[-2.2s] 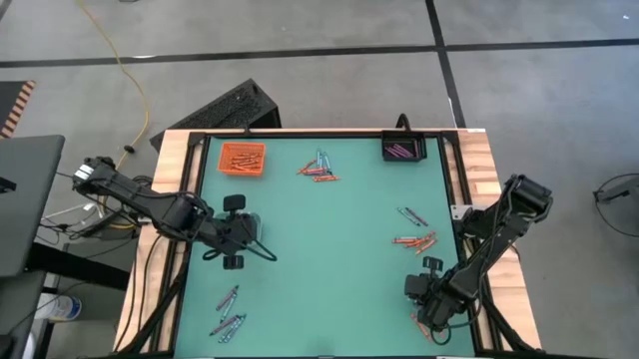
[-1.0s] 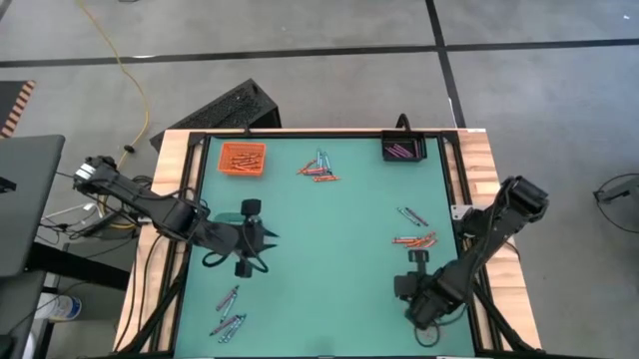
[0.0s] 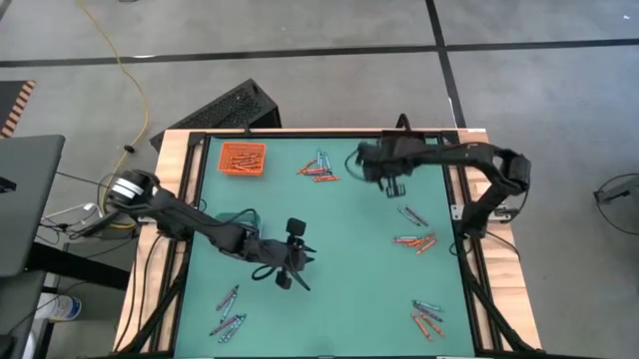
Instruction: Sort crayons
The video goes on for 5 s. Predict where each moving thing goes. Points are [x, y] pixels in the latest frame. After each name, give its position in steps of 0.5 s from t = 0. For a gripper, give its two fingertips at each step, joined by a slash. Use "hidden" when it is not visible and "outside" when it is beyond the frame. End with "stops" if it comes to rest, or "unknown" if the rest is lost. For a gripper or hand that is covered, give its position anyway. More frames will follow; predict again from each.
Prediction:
orange crayon: [327, 179] [327, 179] [327, 179] [327, 179] [327, 179] [327, 179] [327, 181] [327, 185] [329, 191] [331, 197] [330, 205]
robot's left gripper: [316, 251]/[315, 257] [321, 257]/[319, 262] [321, 258]/[320, 264] [320, 260]/[318, 266] [314, 252]/[313, 258] [314, 252]/[313, 258] [314, 252]/[313, 258] [314, 252]/[313, 257] [314, 252]/[313, 257] [314, 242]/[313, 247] [314, 225]/[314, 231]
robot's right gripper: [389, 168]/[389, 168] [399, 145]/[399, 145] [397, 141]/[398, 139] [397, 142]/[399, 135] [371, 153]/[372, 145] [340, 178]/[338, 170] [337, 184]/[336, 177] [335, 182]/[335, 178] [337, 190]/[337, 189] [339, 196]/[338, 196] [336, 204]/[336, 204]

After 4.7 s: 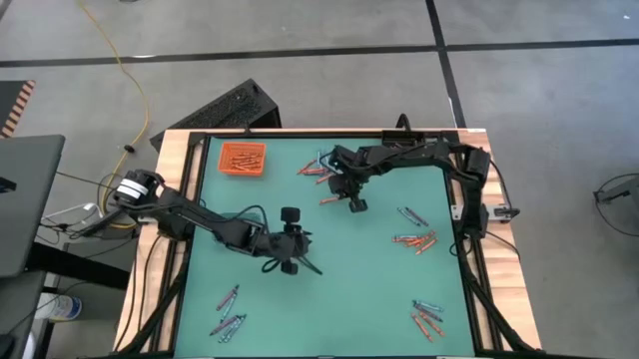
robot's left gripper: [313, 234]/[312, 239] [316, 219]/[317, 227] [315, 212]/[316, 223] [312, 213]/[314, 222] [315, 217]/[316, 218] [286, 193]/[286, 194] [262, 175]/[262, 175] [259, 174]/[259, 174] [273, 183]/[273, 183] [285, 197]/[285, 198] [265, 175]/[265, 176]
robot's right gripper: [339, 198]/[339, 198] [336, 207]/[336, 207] [328, 213]/[328, 213] [324, 217]/[324, 217] [330, 217]/[329, 215] [343, 210]/[340, 196] [339, 209]/[338, 196] [338, 210]/[338, 197] [332, 202]/[331, 189] [321, 194]/[320, 181] [344, 173]/[346, 160]

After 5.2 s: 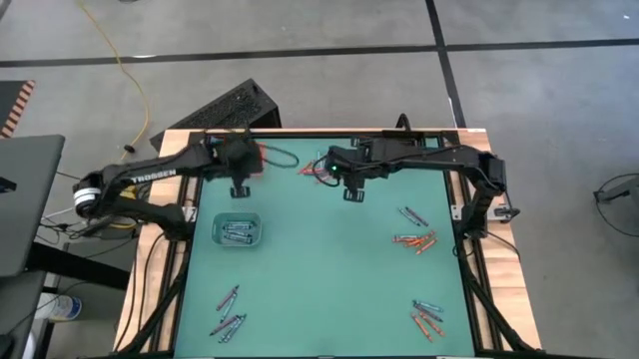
robot's left gripper: [249, 164]/[249, 165] [234, 156]/[235, 157] [234, 152]/[236, 161] [246, 157]/[248, 167] [264, 191]/[264, 201] [289, 235]/[287, 247] [323, 271]/[318, 283] [343, 273]/[338, 285] stops
robot's right gripper: [348, 177]/[350, 164] [347, 193]/[348, 180] [365, 209]/[365, 195] [377, 258]/[374, 244] [405, 287]/[402, 272] [419, 325]/[419, 309] [423, 334]/[428, 320] [424, 348]/[428, 338] [427, 346]/[430, 337] [427, 336]/[431, 327] [424, 334]/[427, 326]

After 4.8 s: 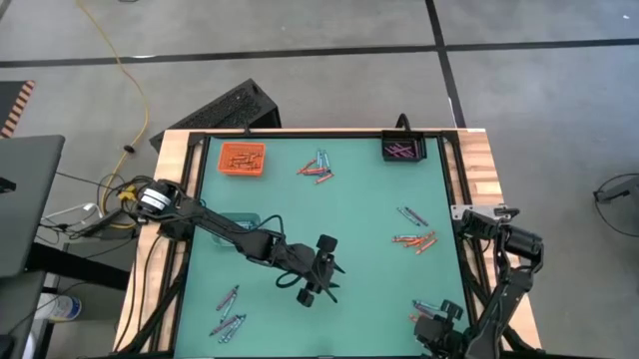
orange crayon: [418, 323] [418, 324] [406, 324] [392, 322] [368, 316] [352, 312] [346, 308] [339, 305] [336, 304] [342, 279] hidden
robot's left gripper: [345, 272]/[340, 284] [344, 272]/[340, 284] [345, 272]/[340, 284] [351, 280]/[345, 292] [350, 296]/[344, 308] [345, 304]/[339, 315] [346, 304]/[340, 315] [342, 311]/[338, 318] [342, 312]/[341, 313] [349, 285]/[349, 285] [311, 178]/[311, 178]
robot's right gripper: [426, 331]/[429, 323] [423, 334]/[424, 329] [420, 334]/[421, 334] [398, 321]/[398, 321] [373, 309]/[373, 309] [354, 306]/[354, 306] [355, 310]/[355, 310] [347, 298]/[347, 298] [346, 298]/[346, 297] [352, 275]/[360, 257] [369, 266]/[377, 249]

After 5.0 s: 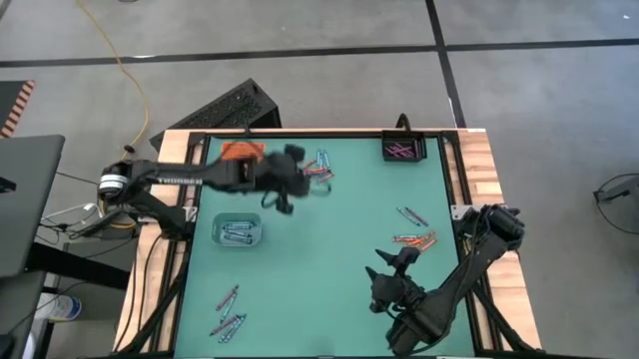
robot's left gripper: [311, 178]/[311, 178] [276, 148]/[276, 148] [254, 158]/[254, 159] [249, 154]/[249, 156] [250, 150]/[251, 156] [266, 154]/[267, 160] [291, 186]/[290, 192] [296, 211]/[295, 218] [296, 218]/[296, 225] [300, 225]/[299, 232] [299, 227]/[298, 234]
robot's right gripper: [369, 266]/[377, 249] [373, 262]/[382, 247] [371, 263]/[381, 248] [369, 261]/[379, 246] [369, 260]/[378, 245] [368, 258]/[378, 243] [366, 254]/[373, 240] [360, 265]/[368, 249] [340, 278]/[350, 262] [328, 280]/[339, 264] [326, 275]/[338, 260]

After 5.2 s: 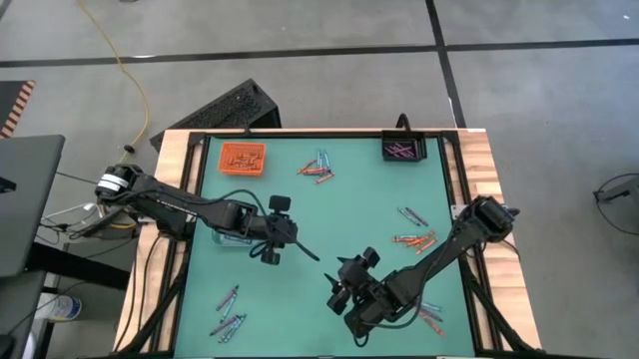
purple crayon: [227, 297] [227, 297] [227, 297] hidden hidden hidden [227, 295] [232, 282] [238, 269] [247, 255] [256, 238]
robot's left gripper: [296, 227]/[294, 234] [287, 245]/[285, 252] [269, 277]/[267, 284] [232, 295]/[233, 303] [224, 296]/[226, 303] [225, 297]/[227, 303] [224, 292]/[225, 295] [226, 280]/[226, 280] [234, 268]/[234, 268] [243, 253]/[243, 253] [250, 236]/[250, 236]
robot's right gripper: [326, 273]/[337, 258] [324, 268]/[335, 253] [306, 256]/[319, 244] [307, 267]/[317, 252] [309, 274]/[317, 258] [311, 279]/[318, 262] [310, 279]/[318, 262] [311, 278]/[319, 261] [312, 276]/[320, 258] [309, 275]/[316, 258] [321, 276]/[325, 258]

